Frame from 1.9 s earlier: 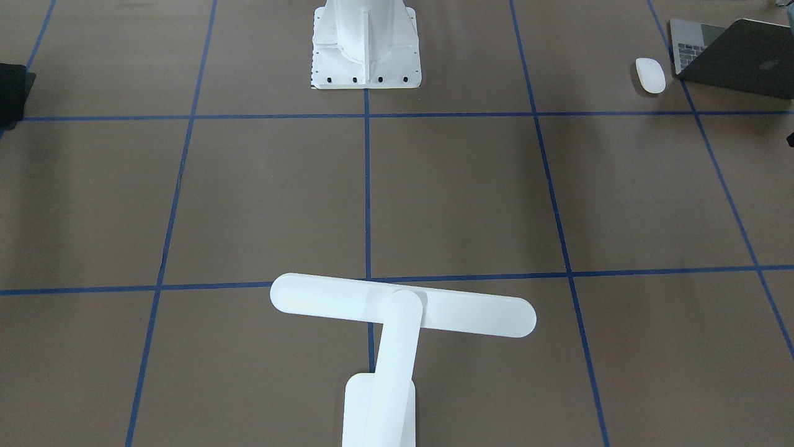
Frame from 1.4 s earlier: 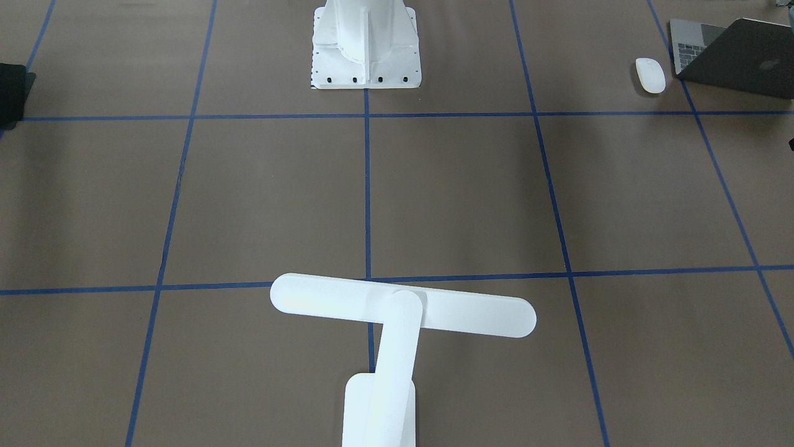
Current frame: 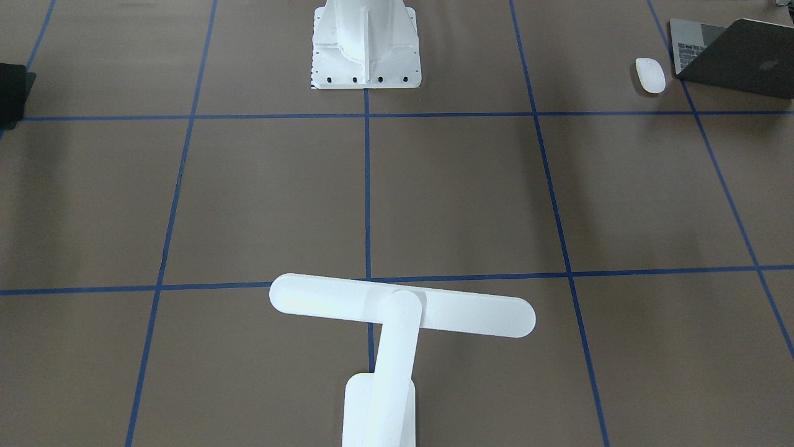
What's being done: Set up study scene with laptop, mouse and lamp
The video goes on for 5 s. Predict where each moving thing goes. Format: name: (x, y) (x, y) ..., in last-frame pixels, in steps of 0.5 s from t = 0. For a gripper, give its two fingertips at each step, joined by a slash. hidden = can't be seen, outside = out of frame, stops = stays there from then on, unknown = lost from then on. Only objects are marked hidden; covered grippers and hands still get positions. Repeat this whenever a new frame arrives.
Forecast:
grey laptop: (737, 57) (737, 57) (737, 57) (737, 57) (737, 57) (745, 60) (758, 67) (769, 90) (710, 142) (605, 171) (458, 180)
robot's left gripper: outside outside outside outside outside outside outside outside outside (600, 133)/(600, 136) (427, 138)/(427, 141)

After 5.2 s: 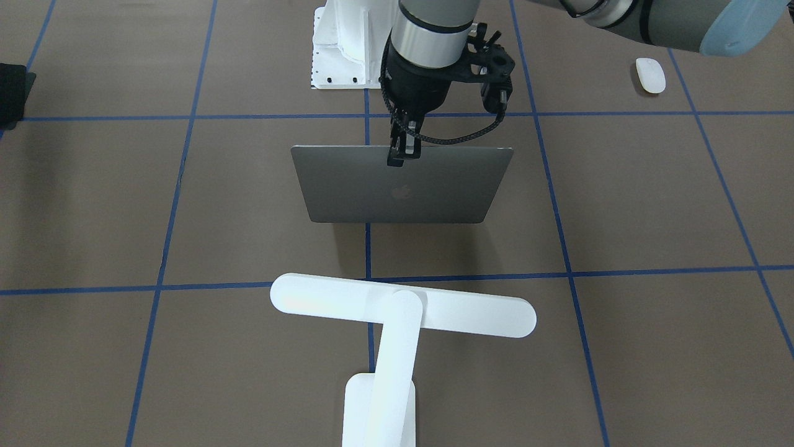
grey laptop: (401, 184) (392, 211) (383, 238) (375, 266) stops
robot's left gripper: (397, 159)/(397, 162) (353, 216)/(353, 219) (358, 252)/(358, 255) (369, 268)/(368, 270) (373, 276)/(373, 279) (377, 270)/(377, 290) (392, 246)/(392, 284) (470, 181)/(459, 210) (560, 153)/(528, 172) (642, 137)/(600, 144) (659, 130)/(616, 134)

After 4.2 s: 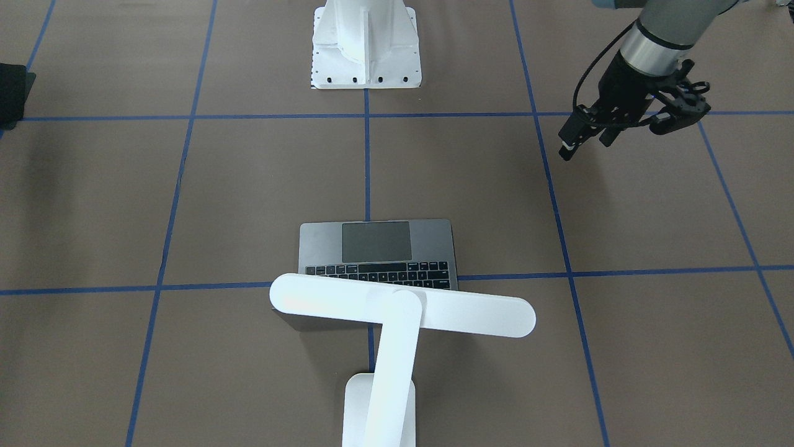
robot's left gripper: (599, 146)/(562, 159) (656, 132)/(614, 136) (659, 129)/(617, 133) (658, 128)/(616, 132) (658, 129)/(615, 132) (659, 131)/(616, 135) (663, 127)/(619, 131) (660, 121)/(616, 122) (659, 115)/(614, 115) (659, 111)/(614, 110) (658, 106)/(613, 104)

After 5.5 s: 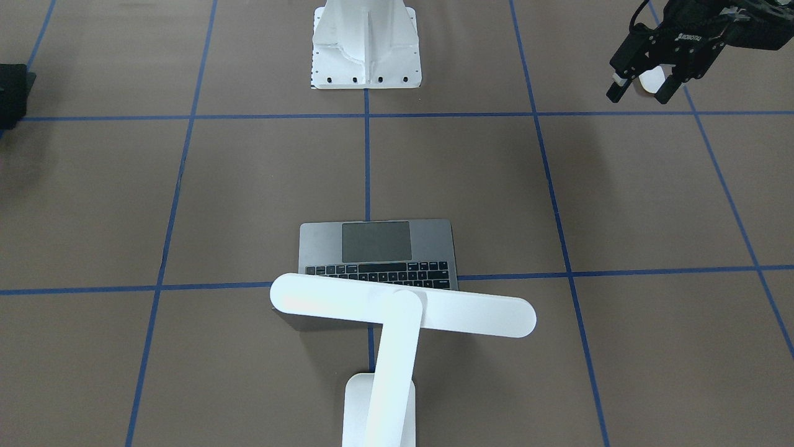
black mouse pad: (11, 94) (17, 95) (23, 95) (34, 103) (60, 133) (86, 163) (121, 183) (164, 195) (208, 207) (234, 216) (246, 223)
robot's left gripper: (658, 102)/(613, 101) (658, 102)/(613, 100) (659, 102)/(614, 100) (657, 104)/(613, 104) (656, 113)/(613, 115) (653, 120)/(610, 123) stops
robot's right gripper: (4, 90)/outside (7, 101)/(6, 104) (16, 103)/(16, 103) (36, 103)/(36, 103) (57, 132)/(57, 133) (80, 164)/(80, 164) (117, 179)/(117, 179) (164, 199)/(164, 199) (204, 218)/(204, 218) (228, 228)/(228, 229) (243, 237)/(239, 240)

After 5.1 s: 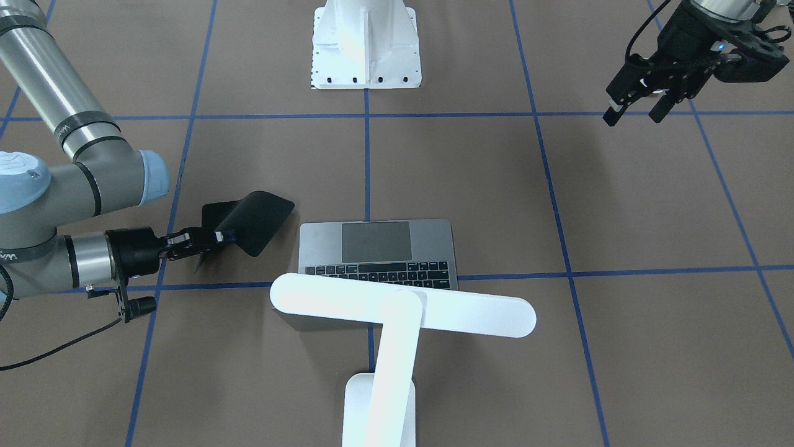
black mouse pad: (247, 223) (250, 231) (251, 238) stops
robot's left gripper: (653, 120)/(610, 123) (653, 122)/(610, 125) (652, 122)/(609, 125) (656, 121)/(613, 125) (673, 120)/(628, 122) (699, 118)/(650, 117) (720, 105)/(674, 102) (731, 104)/(690, 101) (710, 97)/(672, 93) (700, 97)/(663, 95) (695, 82)/(659, 82)
robot's right gripper: (244, 238)/(240, 241) (254, 245)/(243, 254) (226, 261)/(216, 271) (140, 261)/(130, 269) (57, 235)/(42, 239) outside outside outside stops

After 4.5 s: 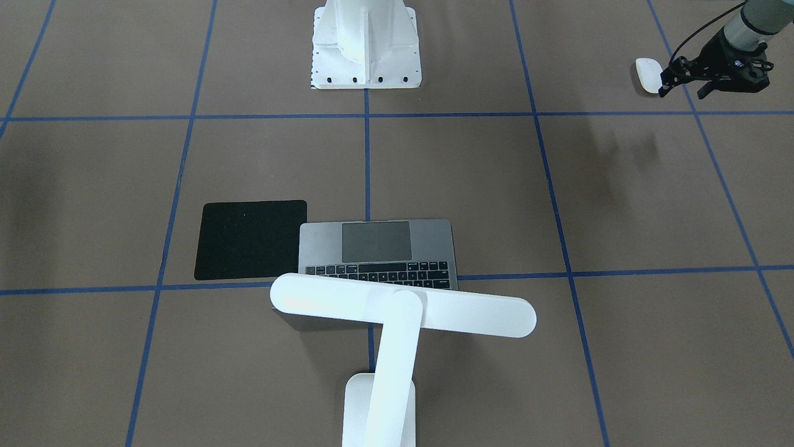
white computer mouse: (650, 76) (650, 76) (650, 76) (650, 76) (650, 76) (650, 76) (649, 76) (647, 76) (645, 76) (625, 82) (600, 90)
robot's left gripper: (699, 96)/(662, 95) (696, 82)/(660, 82) (684, 76)/(648, 78) (678, 79)/(643, 81) (667, 77)/(633, 79) (667, 76)/(633, 77) (667, 76)/(635, 76) (663, 77)/(637, 78) (657, 77)/(635, 77) (640, 78)/(619, 76) (613, 89)/(593, 85)

